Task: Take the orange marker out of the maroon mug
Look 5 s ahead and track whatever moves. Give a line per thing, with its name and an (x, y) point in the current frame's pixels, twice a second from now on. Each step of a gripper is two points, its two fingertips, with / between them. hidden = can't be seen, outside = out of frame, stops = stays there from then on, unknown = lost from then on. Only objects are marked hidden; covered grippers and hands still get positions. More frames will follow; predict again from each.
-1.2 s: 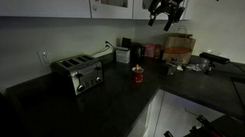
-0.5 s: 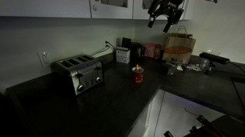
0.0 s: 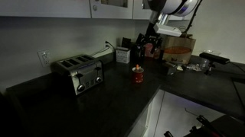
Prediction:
orange marker: (138, 72) (138, 72) (138, 72) (138, 72) (138, 72) (138, 72) (138, 72) (137, 71) (136, 63) (130, 68) (125, 82)
gripper: (151, 53)/(139, 52) (142, 63)/(132, 63) (139, 67)/(134, 67) (140, 67)/(135, 67) (140, 70)/(136, 70) (139, 70)/(137, 70) (140, 71)/(135, 71) (138, 69)/(136, 69) (137, 61)/(136, 61) (130, 62)/(128, 62) (123, 79)/(122, 80)

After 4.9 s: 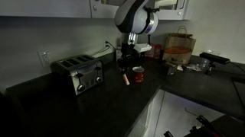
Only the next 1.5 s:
orange marker: (125, 78) (125, 93) (120, 92) (116, 96)
gripper: (124, 73)/(123, 74) (125, 90)/(123, 91) (120, 88)/(118, 89) (120, 85)/(114, 87)

